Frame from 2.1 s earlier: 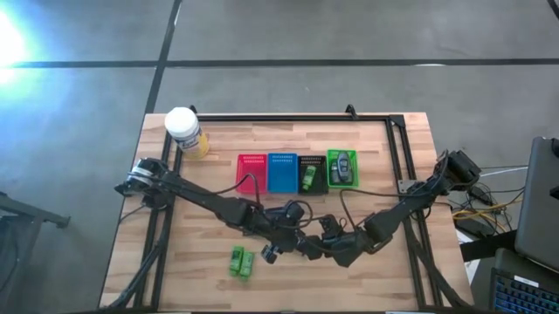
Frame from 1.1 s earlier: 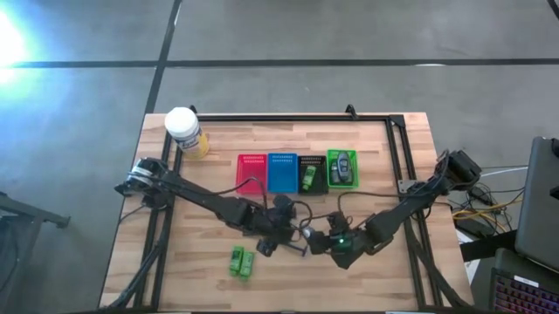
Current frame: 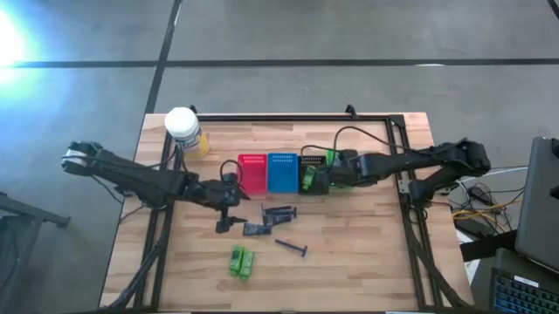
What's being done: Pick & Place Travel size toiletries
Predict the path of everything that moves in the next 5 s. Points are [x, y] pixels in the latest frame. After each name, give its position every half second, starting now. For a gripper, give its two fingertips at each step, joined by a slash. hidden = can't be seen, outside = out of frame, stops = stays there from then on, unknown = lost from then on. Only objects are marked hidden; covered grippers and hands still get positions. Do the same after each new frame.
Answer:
robot's left gripper: [251, 198]/[249, 219] [248, 202]/[244, 222] [238, 216]/[231, 234] [243, 218]/[238, 237] [265, 219]/[261, 237] [265, 224]/[261, 240] [264, 227]/[262, 236] [266, 219]/[265, 224] [257, 180]/[260, 182] [255, 165]/[258, 166] [251, 166]/[259, 168]
robot's right gripper: [331, 175]/[341, 175] [331, 175]/[343, 175] [327, 179]/[345, 177] [322, 201]/[340, 194] [325, 213]/[341, 206] [326, 214]/[341, 208] [309, 219]/[320, 213] [299, 232]/[309, 225] [296, 217]/[309, 214] stops

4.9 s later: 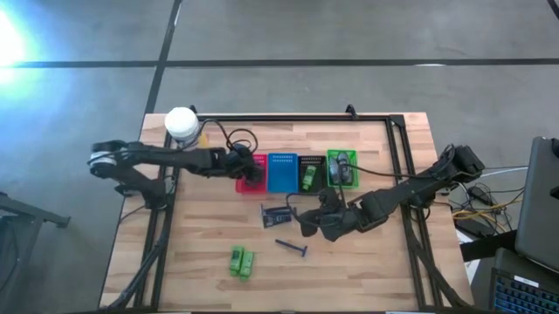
dark toiletry tube: [277, 219] [277, 219] [277, 219] hidden hidden hidden hidden [257, 169] [256, 166] [259, 174] [259, 174]
robot's left gripper: [253, 167]/[260, 168] [239, 189]/[246, 197] [272, 212]/[273, 226] [288, 215]/[288, 228] [282, 217]/[283, 231] [280, 223]/[280, 229] [274, 203]/[275, 205] [254, 159]/[256, 159] [250, 162]/[255, 162] [253, 180]/[259, 184] [229, 239]/[239, 247]
robot's right gripper: [296, 218]/[310, 212] [299, 222]/[313, 215] [306, 229]/[318, 220] [313, 238]/[326, 229] [315, 238]/[329, 228] [316, 238]/[327, 228] [318, 227]/[328, 220] [316, 220]/[328, 214] stops

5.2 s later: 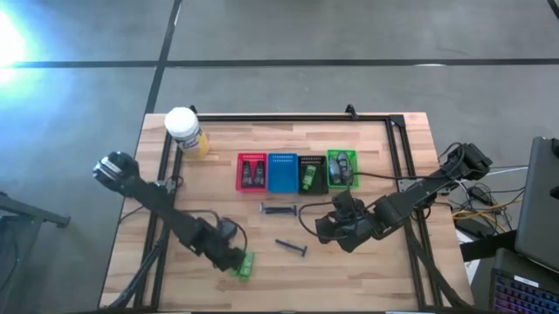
small green bottle: [236, 260] [237, 260] [239, 258] [239, 258] [238, 258] [238, 257] [239, 255] [251, 249] [271, 228] [284, 213] [286, 212]
robot's left gripper: [228, 252]/[241, 261] [234, 268]/[247, 278] [230, 260]/[242, 270] [231, 260]/[242, 271] [229, 258]/[239, 270] [229, 257]/[239, 269] [231, 257]/[236, 265] [248, 247]/[251, 255] [271, 219]/[273, 229] [280, 209]/[282, 219] [281, 207]/[283, 217]
robot's right gripper: [316, 221]/[328, 214] [316, 225]/[329, 217] [317, 225]/[329, 218] [321, 227]/[332, 220] [317, 233]/[329, 224] [312, 234]/[322, 223] [311, 233]/[320, 224] [302, 239]/[311, 234] [290, 228]/[297, 224] [289, 217]/[298, 213] [289, 214]/[295, 212]

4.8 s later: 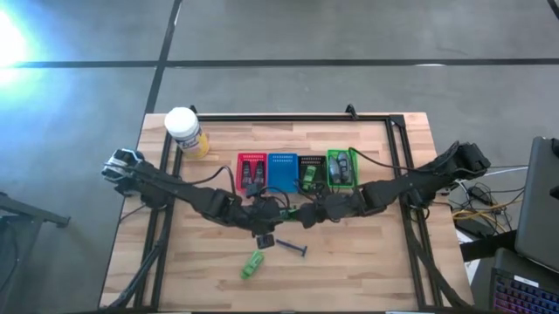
small green bottle: [285, 213] [287, 211] [295, 201] [311, 179] [318, 175] [318, 181] stops
robot's left gripper: [280, 209]/[283, 218] [283, 205]/[285, 215] [273, 202]/[277, 218] [249, 220]/[252, 235] [246, 237]/[248, 250] [245, 242]/[248, 255] [244, 246]/[248, 258] [243, 248]/[246, 261] [245, 247]/[244, 262] [245, 246]/[244, 261] [244, 252]/[247, 265]
robot's right gripper: [288, 215]/[296, 212] [289, 213]/[294, 212] [302, 200]/[306, 199] [316, 170]/[322, 168] [311, 172]/[322, 166] [304, 206]/[318, 193] [310, 234]/[325, 219] [311, 237]/[324, 224] [307, 231]/[324, 224] [301, 237]/[318, 231] [303, 240]/[317, 230]

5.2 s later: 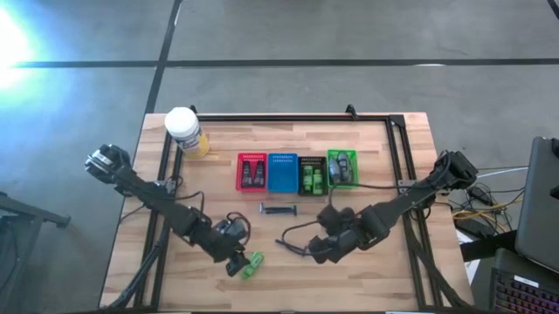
small green bottle: [252, 265] [252, 265] hidden hidden [268, 259] [281, 244] [283, 240] [285, 235] [302, 200] hidden hidden
robot's left gripper: [246, 251]/[251, 263] [251, 260]/[261, 272] [248, 270]/[259, 283] [250, 269]/[255, 279] [266, 252]/[269, 263] [276, 238]/[278, 249] [281, 234]/[284, 245] [282, 229]/[285, 242] [258, 225]/[264, 242] [252, 244]/[257, 257] [246, 235]/[250, 247]
robot's right gripper: [310, 242]/[324, 228] [325, 241]/[338, 223] [326, 244]/[339, 225] [328, 250]/[340, 232] [309, 262]/[319, 244] [288, 252]/[299, 238] [286, 244]/[296, 234] [290, 237]/[293, 234] [310, 207]/[314, 204] [317, 166]/[322, 164] [308, 175]/[321, 167]

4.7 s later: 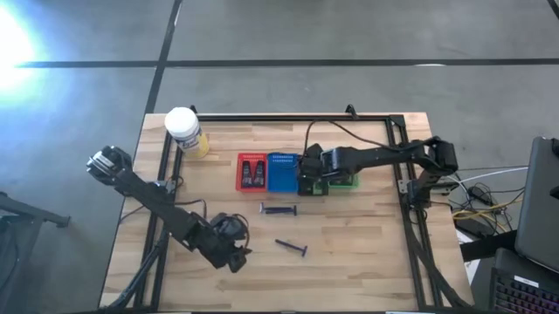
blue disposable razor: [292, 247] [292, 247] [292, 247] [292, 247] [292, 247] [292, 247] [293, 242] [295, 236] [290, 208] [281, 174] hidden
robot's left gripper: [248, 240]/[253, 252] [247, 233]/[251, 245] [271, 220]/[270, 235] [282, 234]/[279, 249] [290, 242]/[285, 257] [290, 242]/[284, 256] [294, 242]/[290, 254] [290, 246]/[290, 248] [282, 180]/[284, 180] [282, 174]/[284, 174] [282, 174]/[290, 175]
robot's right gripper: [312, 168]/[319, 164] [309, 183]/[324, 171] [337, 219]/[353, 204] [353, 243]/[369, 228] [352, 254]/[369, 241] [353, 255]/[369, 240] [353, 255]/[369, 241] [353, 255]/[370, 240] [357, 235]/[377, 226] stops

